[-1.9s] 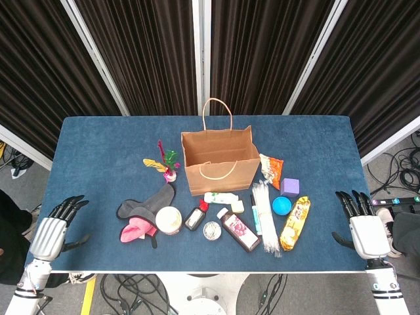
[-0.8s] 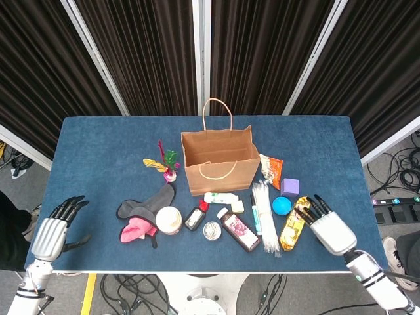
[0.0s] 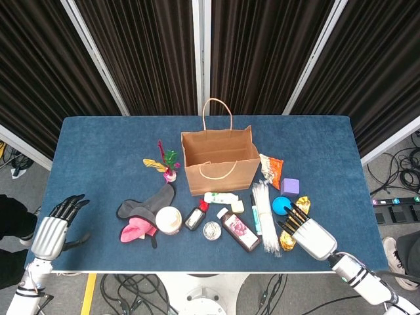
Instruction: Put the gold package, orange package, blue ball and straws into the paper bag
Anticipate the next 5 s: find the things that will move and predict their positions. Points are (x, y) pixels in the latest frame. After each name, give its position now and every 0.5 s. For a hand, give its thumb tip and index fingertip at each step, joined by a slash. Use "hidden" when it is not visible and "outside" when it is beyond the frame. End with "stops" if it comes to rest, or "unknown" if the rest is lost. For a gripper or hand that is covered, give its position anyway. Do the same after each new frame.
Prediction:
gold foil package: (295, 223) (295, 223) (297, 224) (295, 226) (297, 224) (290, 206) (268, 169) (237, 154) (229, 155) (222, 163) hidden
brown paper bag: (220, 161) (220, 161) (220, 161) (220, 161) (220, 161) (220, 161) (220, 161) (220, 161) (220, 161) (219, 165) (220, 140)
left robot hand: (90, 234)/(89, 200) (89, 234)/(89, 200) (89, 234)/(89, 200) (91, 233)/(91, 200) (91, 233)/(91, 200) (91, 232)/(89, 200) (91, 232)/(88, 198) (87, 231)/(84, 198) stops
right robot hand: (291, 236)/(278, 222) (289, 236)/(275, 222) (289, 236)/(276, 222) (293, 236)/(285, 227) (297, 238)/(289, 226) (297, 233)/(285, 214) (278, 200)/(264, 171) (244, 179)/(234, 146) (233, 175)/(228, 144) (218, 171)/(222, 128) (228, 165)/(236, 121)

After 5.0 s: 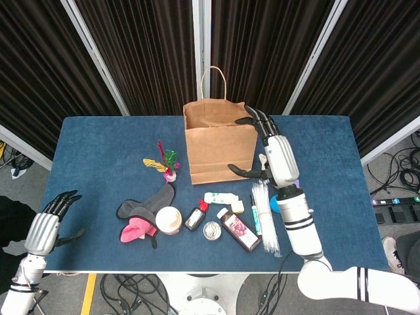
purple cube: (290, 187) (290, 187) (290, 187) (290, 187) (291, 187) (293, 178) (285, 153) (239, 152) hidden hidden hidden
brown paper bag: (220, 140) (220, 147) (220, 151) stops
right robot hand: (228, 165)/(236, 121) (288, 187)/(291, 147) (311, 199)/(311, 161) (296, 198)/(294, 163) (291, 197)/(289, 166) (292, 187)/(292, 165) (286, 162)/(286, 135) (247, 153)/(242, 111) (259, 147)/(261, 101) (282, 160)/(289, 117) (272, 176)/(278, 137)

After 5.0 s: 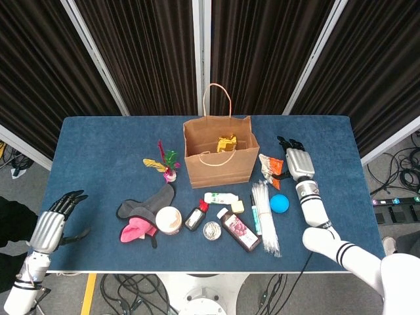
orange and white snack package: (272, 170) (272, 170) (271, 170) (276, 169) (272, 153) (252, 124) (227, 132) hidden hidden hidden hidden
left robot hand: (90, 228)/(88, 196) (89, 228)/(88, 195) (90, 228)/(89, 195) (91, 228)/(91, 195) (92, 228)/(92, 195) (89, 225)/(87, 191) (85, 223)/(82, 189) (87, 225)/(84, 190) (90, 227)/(88, 193) stops
right robot hand: (272, 176)/(278, 137) (268, 178)/(274, 141) (267, 182)/(270, 146) (272, 175)/(274, 152) (267, 159)/(269, 134) (246, 133)/(248, 103) (222, 135)/(222, 97) (231, 138)/(238, 86) (278, 174)/(275, 137) (285, 205)/(285, 174) (280, 216)/(279, 185)

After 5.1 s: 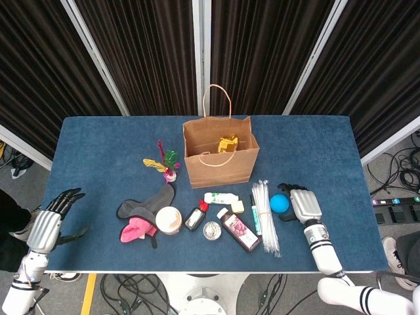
blue ball: (280, 203) (280, 203) (280, 199) (281, 175) (258, 135) (223, 133) (204, 148) (196, 154) stops
right robot hand: (279, 217)/(278, 186) (277, 215)/(276, 190) (277, 210)/(276, 188) (277, 187)/(277, 163) (255, 149)/(256, 118) (241, 150)/(241, 115) (269, 173)/(261, 133) (287, 210)/(264, 180) (269, 219)/(250, 208) (266, 220)/(247, 213) (270, 219)/(255, 213)

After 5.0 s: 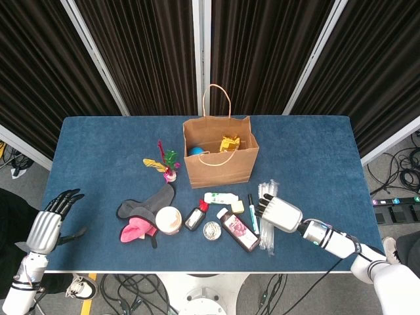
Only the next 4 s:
bundle of clear straws: (268, 217) (268, 209) (259, 189) (242, 159) (221, 145) (226, 136) (219, 140) (222, 133) (222, 133)
right robot hand: (270, 219)/(255, 213) (272, 213)/(258, 205) (272, 201)/(256, 185) (257, 174)/(248, 152) (223, 154)/(228, 136) (222, 141)/(231, 125) (220, 153)/(229, 111) (243, 164)/(251, 117) (308, 206)/(310, 166)

